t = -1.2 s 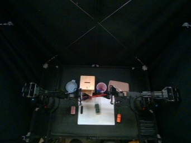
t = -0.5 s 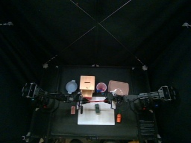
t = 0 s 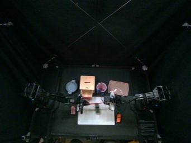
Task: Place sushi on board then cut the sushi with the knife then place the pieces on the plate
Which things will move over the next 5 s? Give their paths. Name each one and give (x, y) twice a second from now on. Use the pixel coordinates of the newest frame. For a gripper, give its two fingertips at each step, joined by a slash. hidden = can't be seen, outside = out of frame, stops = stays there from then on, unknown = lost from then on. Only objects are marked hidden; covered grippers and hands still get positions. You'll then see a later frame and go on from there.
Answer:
red knife: (96, 104) (96, 104) (96, 104) (97, 105) (98, 105) (97, 105) (97, 106) (96, 106) (97, 107) stops
robot's left gripper: (89, 105)/(88, 107) (89, 106)/(89, 108) (90, 107)/(90, 108) (92, 107)/(91, 109) (92, 108)/(91, 110) (91, 108)/(91, 110) (91, 108)/(91, 110) (91, 109)/(91, 110) (91, 110)/(91, 111) stops
robot's right gripper: (105, 104)/(105, 101) (104, 104)/(104, 101) (105, 103)/(105, 101) (106, 103)/(106, 103) (107, 103)/(107, 103) (107, 103)/(107, 103) (107, 104)/(107, 103) (106, 105)/(106, 104) (107, 105)/(107, 105) stops

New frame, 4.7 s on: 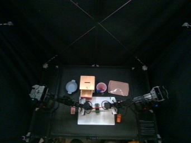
red knife: (98, 107) (97, 108) (97, 109) (97, 110) (98, 111) (98, 111) (98, 111) (98, 112) (98, 112) (98, 113) (101, 110)
robot's left gripper: (92, 110)/(91, 112) (91, 110)/(91, 112) (91, 112)/(91, 113) (91, 111)/(91, 113) (92, 113)/(91, 115) (92, 114)/(91, 115) (92, 114)/(91, 116) (92, 115)/(91, 116) stops
robot's right gripper: (108, 106)/(107, 106) (108, 106)/(108, 106) (108, 108)/(108, 107) (108, 107)/(108, 107) (109, 110)/(109, 109) (109, 110)/(109, 110) (109, 110)/(109, 110) (109, 110)/(109, 110) (109, 110)/(109, 110) (109, 111)/(109, 111) (110, 110)/(109, 109)

